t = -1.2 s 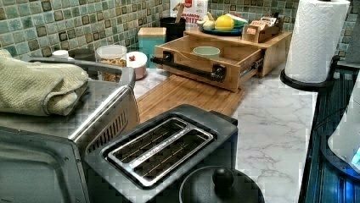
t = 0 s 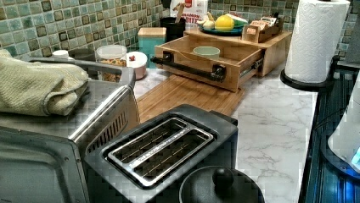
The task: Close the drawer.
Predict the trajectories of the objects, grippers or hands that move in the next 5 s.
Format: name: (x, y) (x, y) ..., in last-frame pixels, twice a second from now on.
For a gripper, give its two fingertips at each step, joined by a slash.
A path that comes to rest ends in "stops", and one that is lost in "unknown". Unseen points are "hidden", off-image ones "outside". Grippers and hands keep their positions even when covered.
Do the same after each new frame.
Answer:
wooden drawer with black handle: (209, 61) (209, 61) (209, 61) (209, 61) (209, 61) (209, 61) (210, 60) (214, 58) (220, 55) (226, 51) (232, 49)
black robot gripper: (165, 8)/(168, 7) (164, 30)/(167, 29) (160, 47)/(162, 46) (150, 59)/(152, 58) (151, 72)/(154, 71) (161, 78)/(164, 77) (171, 77)/(174, 76) (180, 72)/(183, 72) (187, 68)/(191, 68) (195, 64)/(198, 64) (201, 61)/(205, 61)

